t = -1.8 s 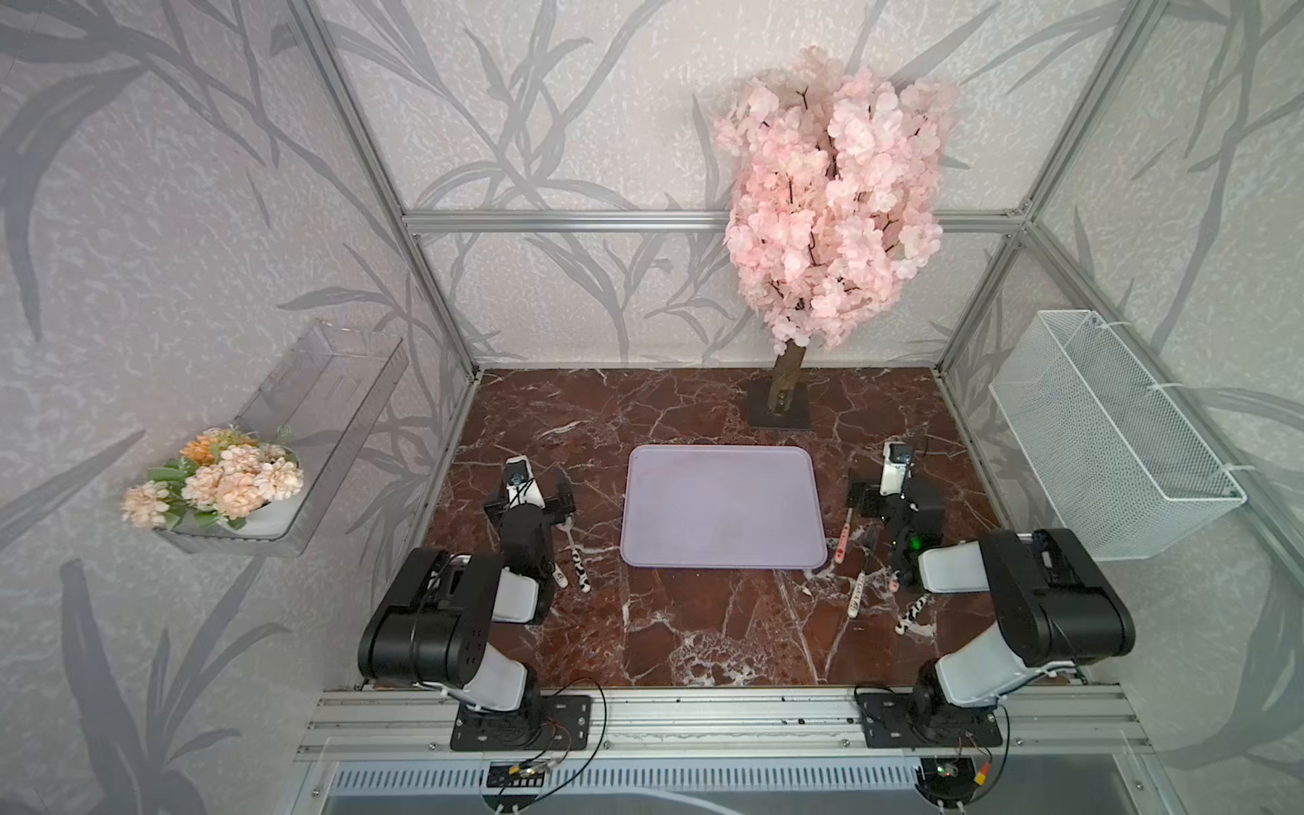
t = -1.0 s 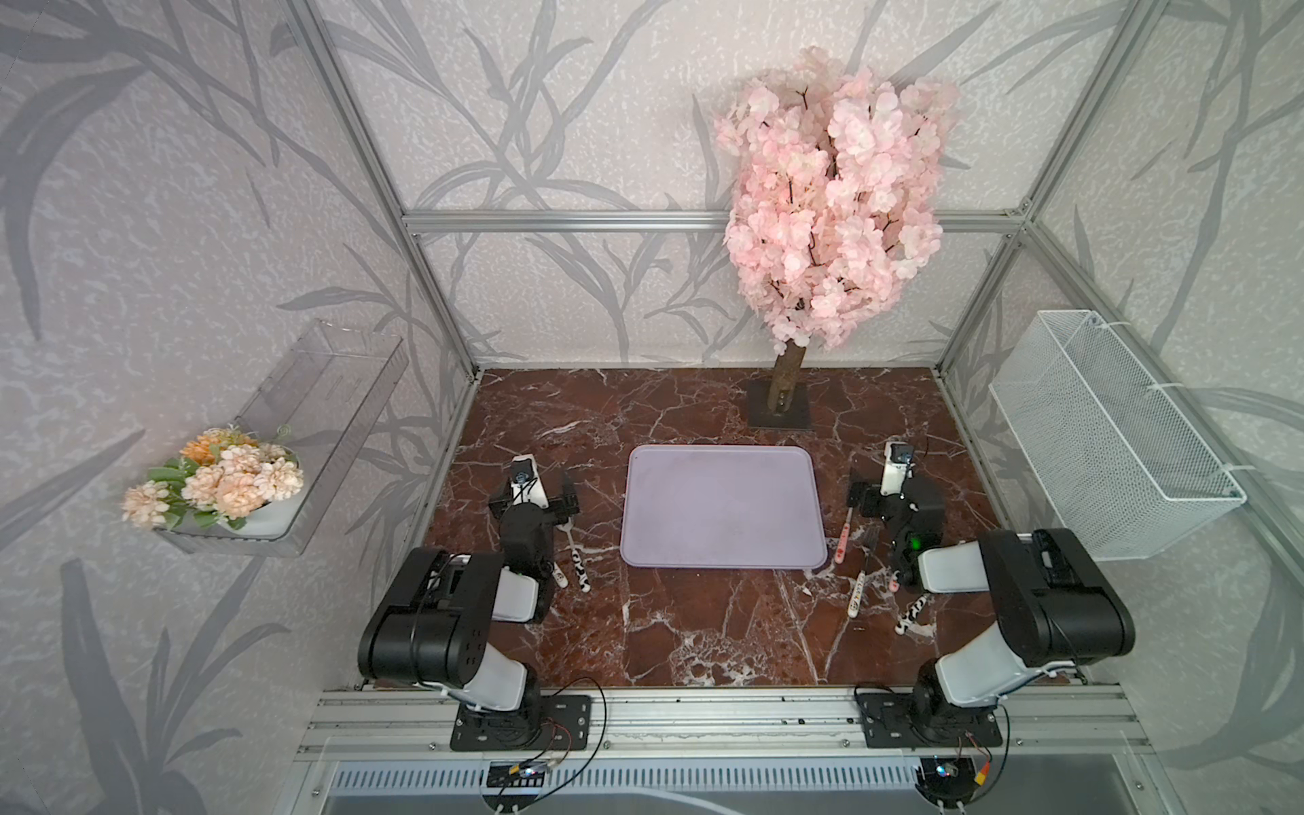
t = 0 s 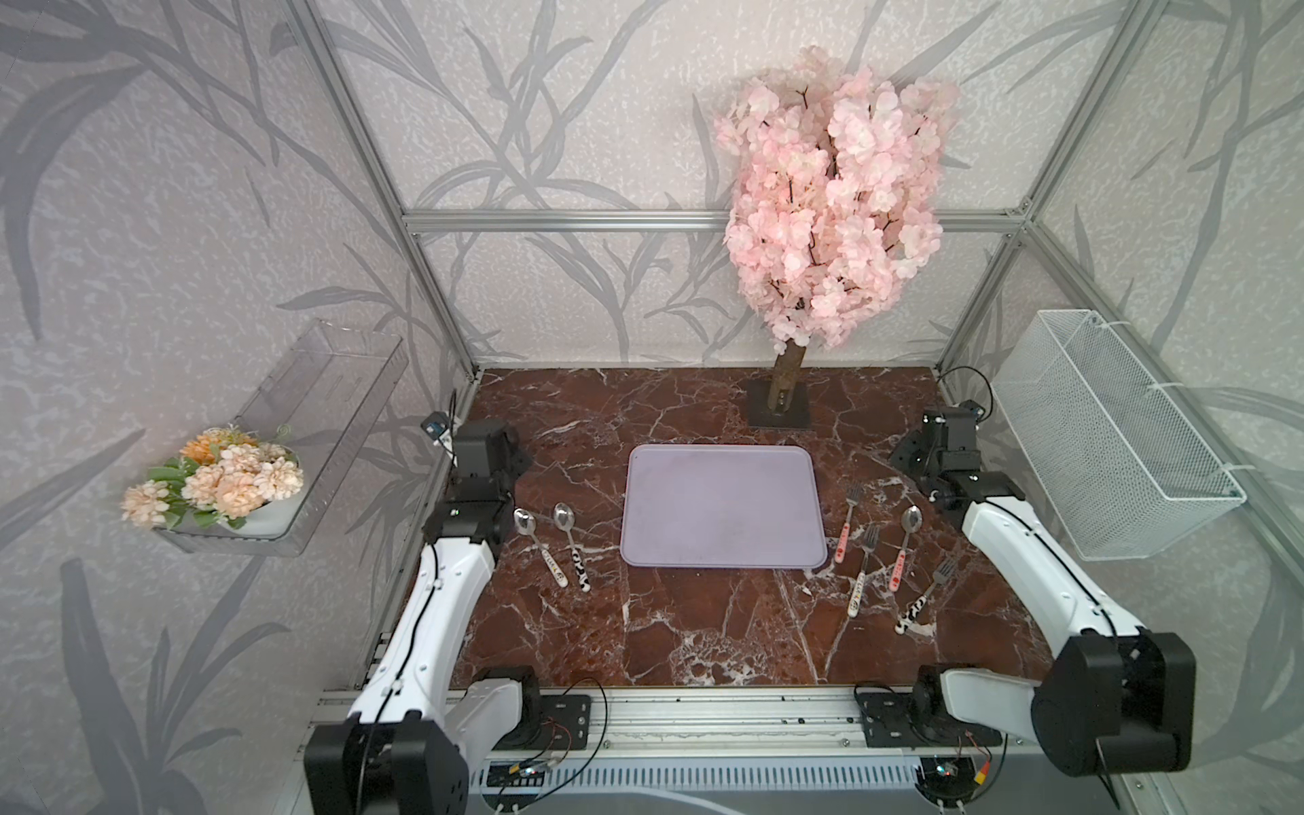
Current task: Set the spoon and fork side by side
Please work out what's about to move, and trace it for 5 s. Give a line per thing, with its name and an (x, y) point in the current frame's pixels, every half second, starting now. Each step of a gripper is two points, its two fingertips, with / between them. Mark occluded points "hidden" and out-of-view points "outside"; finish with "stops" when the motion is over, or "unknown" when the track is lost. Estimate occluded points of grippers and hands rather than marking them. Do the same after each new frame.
fork with cream handle: (862, 575) (862, 575) (862, 575) (862, 575) (809, 543) (756, 512) (695, 502) (660, 498) stops
robot's left gripper: (484, 459)/(506, 439) (495, 513)/(523, 486) (490, 513)/(522, 486) (495, 519)/(529, 492) (497, 519)/(531, 492) (504, 521)/(537, 494) (506, 530)/(540, 503) (508, 536)/(544, 511) stops
robot's right gripper: (902, 445)/(924, 460) (857, 530)/(884, 538) (857, 582)/(874, 588) (850, 590)/(862, 595) (856, 589)/(863, 592) (772, 521)/(779, 522) (681, 516)/(688, 516) (646, 508)/(652, 509) (653, 525)/(660, 525) stops

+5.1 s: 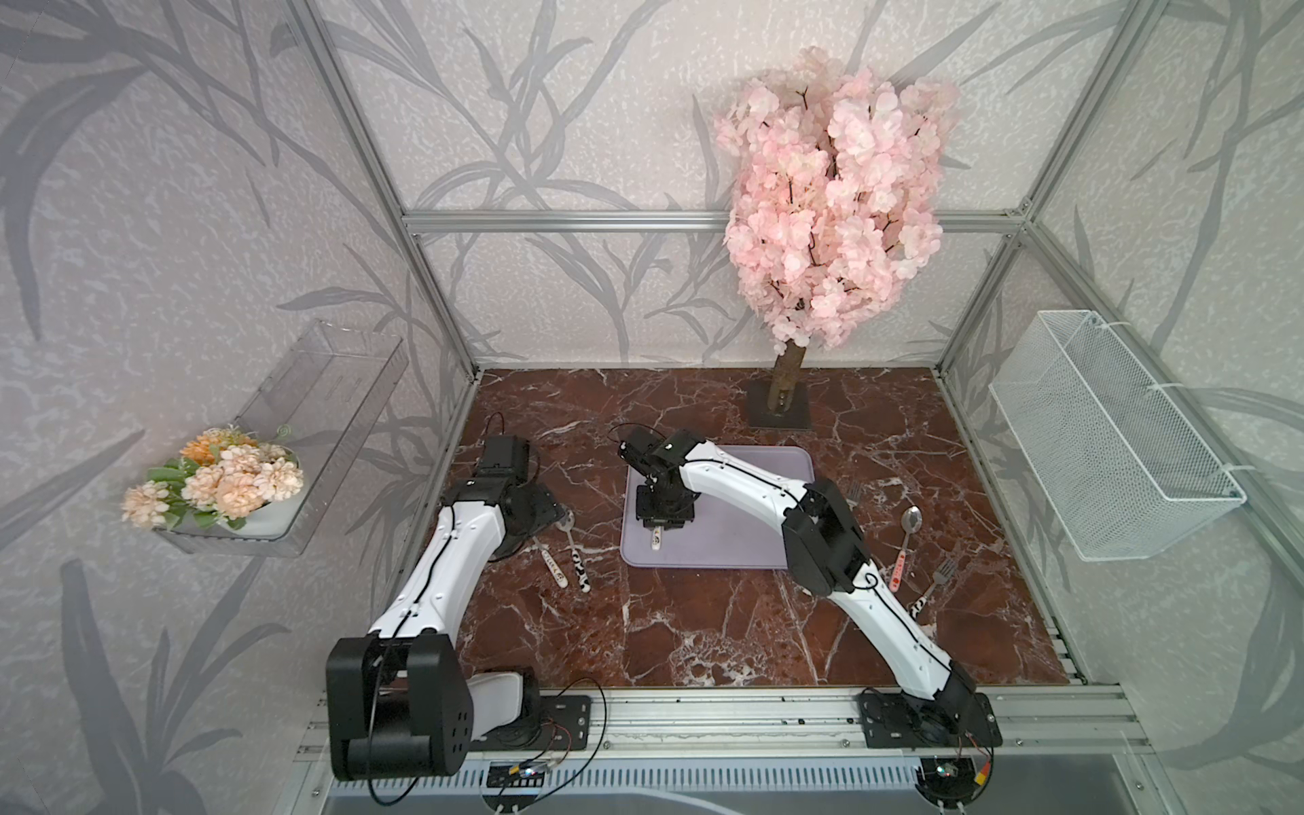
spoon with cream handle: (542, 548) (542, 548) (542, 548) (537, 552) (565, 542) (616, 520) (668, 499) (687, 503) stops
robot's left gripper: (513, 539)/(550, 513) (508, 559)/(544, 529) (524, 584)/(549, 557) (532, 583)/(553, 562) (539, 573)/(543, 569) (565, 510)/(570, 507) (670, 501)/(675, 500) (684, 522)/(690, 522) stops
robot's right gripper: (649, 528)/(663, 528) (633, 519)/(652, 518) (717, 497)/(736, 497) (740, 510)/(759, 511) (742, 512)/(760, 512) (757, 504)/(775, 506) (812, 501)/(829, 506) stops

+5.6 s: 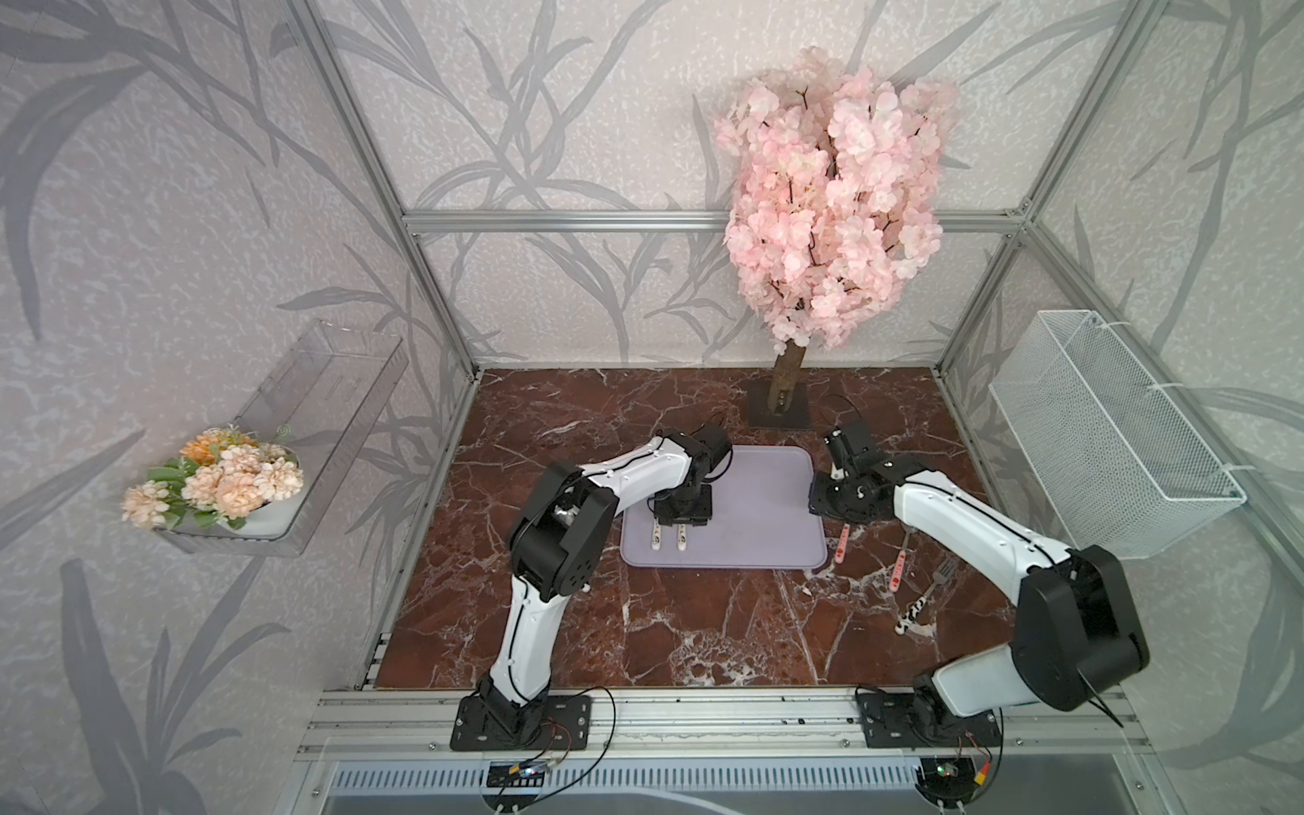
fork with black-and-white handle: (927, 595) (927, 595) (927, 595) (927, 595) (922, 590) (923, 582) (850, 522) (747, 498) (719, 506) stops
robot's left gripper: (671, 522)/(693, 522) (662, 451)/(692, 448) (614, 488)/(642, 480) (631, 488)/(656, 480) (632, 488)/(656, 481) (628, 488)/(652, 481) (626, 489)/(649, 482) (613, 494)/(638, 487) (605, 498)/(630, 491) stops
robot's right gripper: (811, 502)/(830, 508) (856, 510)/(878, 521) (913, 567)/(934, 585) (909, 602)/(926, 619) (906, 603)/(911, 609) (909, 597)/(914, 603) (858, 538)/(864, 541) (735, 505)/(741, 506) (712, 520)/(718, 521) stops

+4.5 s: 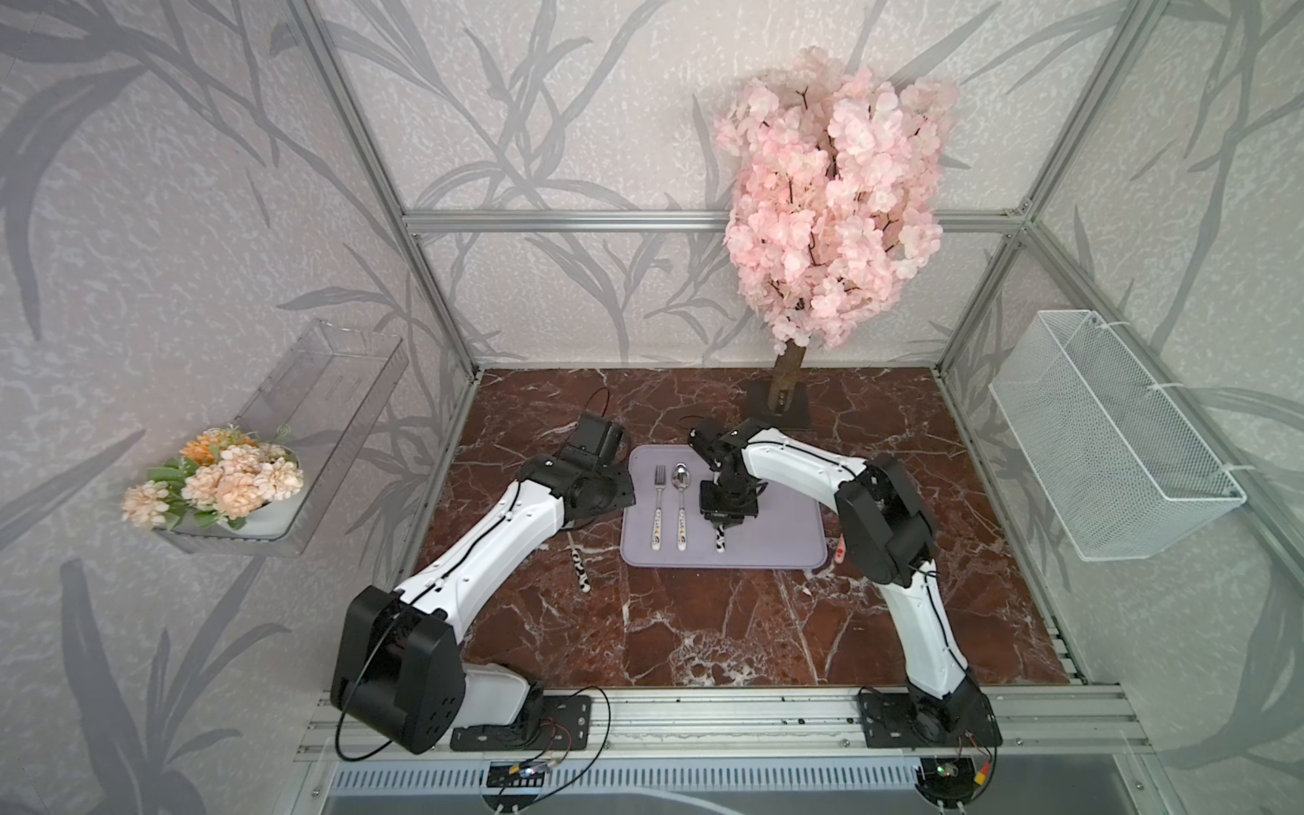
spoon with black-and-white handle: (573, 548) (573, 548) (573, 548) (573, 548) (577, 548) (577, 548) (577, 548) (630, 485) (744, 491) (742, 497) (741, 502)
robot's left gripper: (603, 498)/(628, 490) (602, 497)/(627, 490) (597, 505)/(622, 497) (566, 552)/(586, 541) (576, 568)/(582, 565) (576, 573)/(584, 569) (578, 573)/(583, 570) (630, 501)/(636, 500) (744, 504)/(750, 504) (735, 526)/(741, 527) (740, 520)/(745, 520)
robot's right gripper: (716, 525)/(721, 526) (713, 523)/(720, 523) (706, 521)/(722, 523) (731, 492)/(750, 494) (762, 509)/(780, 513) (772, 513)/(789, 518) (772, 511)/(789, 516) (800, 495)/(818, 502) (834, 504)/(851, 512) stops

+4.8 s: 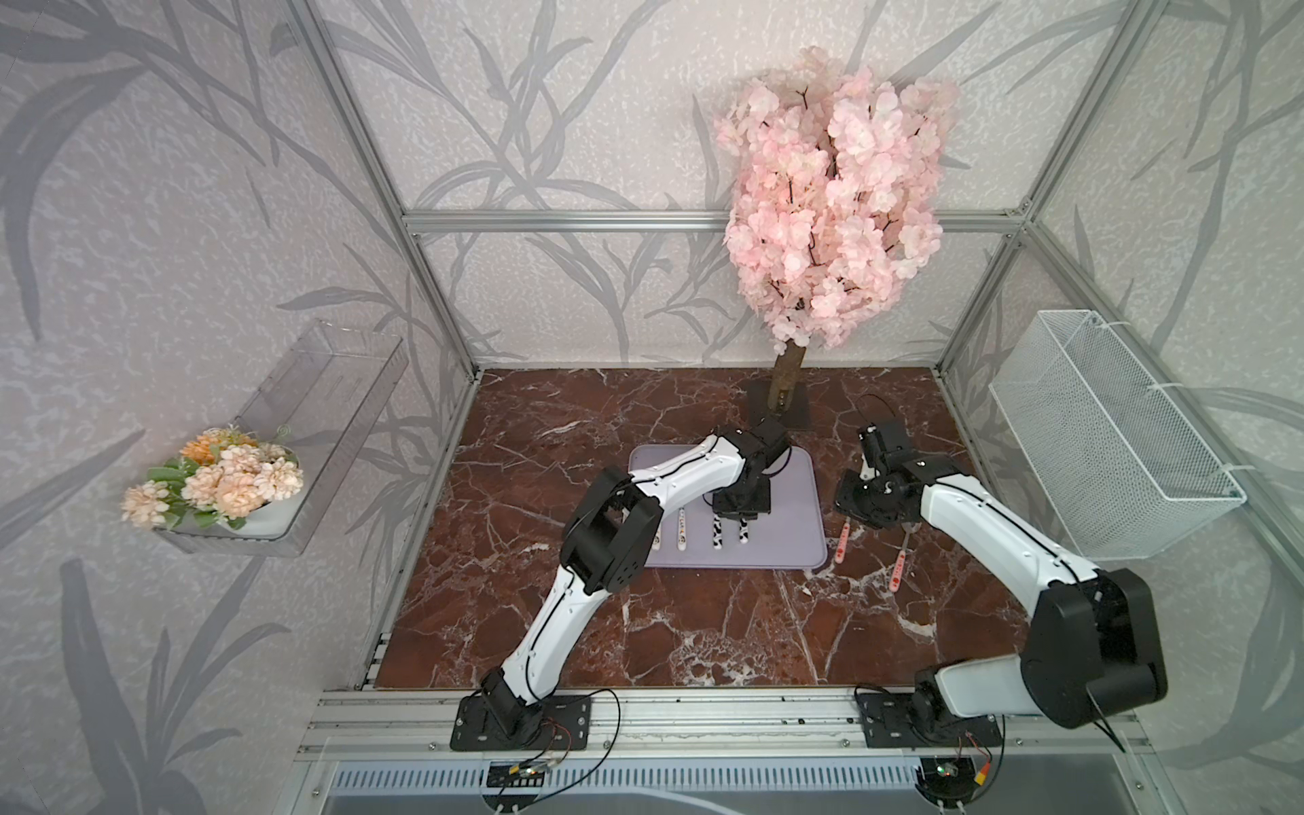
fork with pink handle: (846, 524) (846, 524) (846, 524) (846, 524) (846, 524) (849, 524) (847, 513) (830, 484) (782, 492) (776, 498) (771, 505)
robot's left gripper: (742, 518)/(748, 518) (737, 522)/(743, 522) (737, 525)/(744, 525) (737, 525)/(753, 524) (732, 518)/(754, 518) (714, 445)/(745, 444) (605, 475)/(636, 469) (535, 487)/(586, 471) stops
robot's right gripper: (834, 504)/(852, 512) (833, 505)/(851, 513) (832, 504)/(850, 512) (832, 503)/(850, 512) (838, 506)/(859, 515) (837, 526)/(858, 534) (846, 534)/(851, 536) (823, 485)/(829, 486) (779, 506)/(784, 507) (767, 519)/(773, 519) (765, 519)/(772, 519)

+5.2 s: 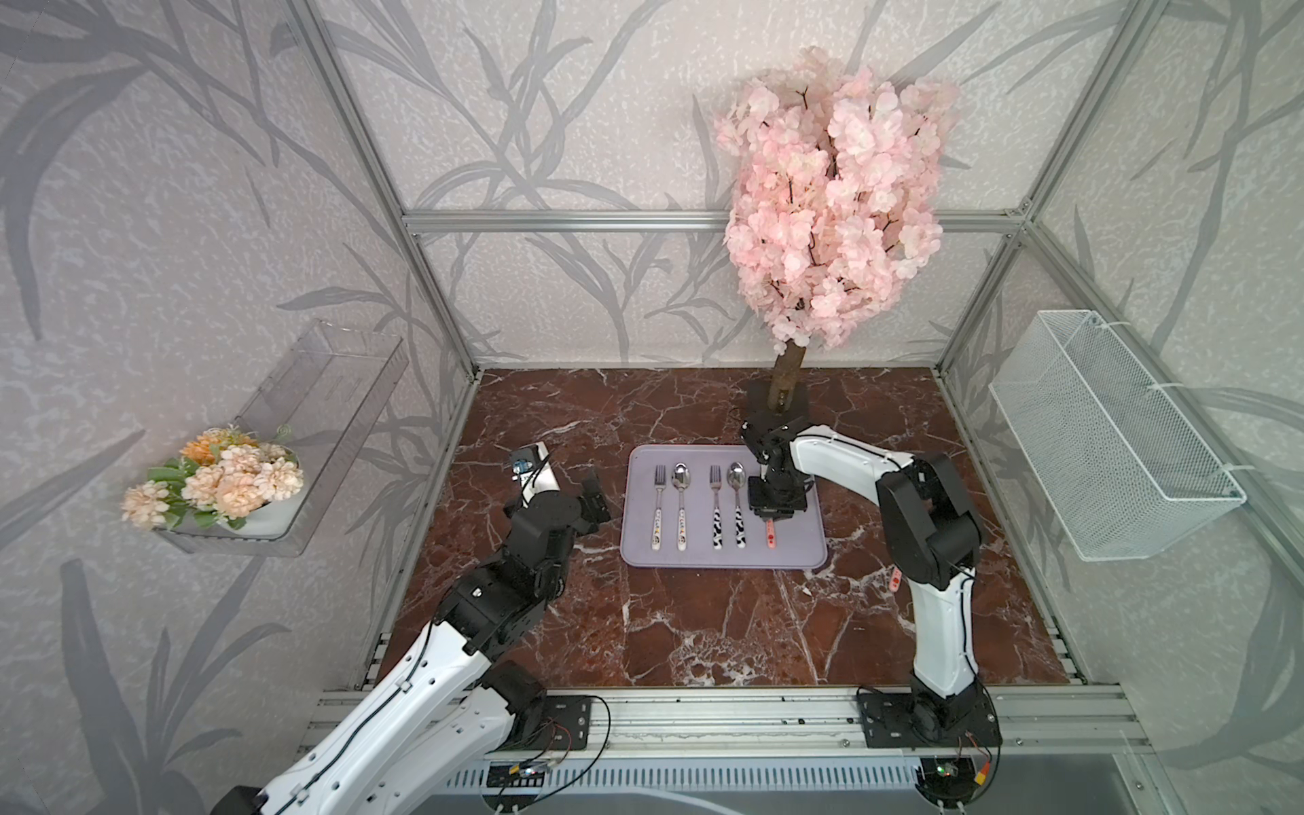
spoon with pink handle: (905, 550) (905, 550) (905, 550) (870, 522) (835, 493) (797, 475) (789, 505) stops
robot's right gripper: (764, 518)/(772, 519) (762, 512)/(780, 513) (906, 521)/(927, 537) (891, 556)/(906, 568) (880, 554)/(885, 558) (792, 483)/(798, 485) (786, 518)/(792, 519) (786, 520)/(791, 520) (785, 519)/(791, 519) (783, 517)/(792, 517) (767, 499)/(790, 499)

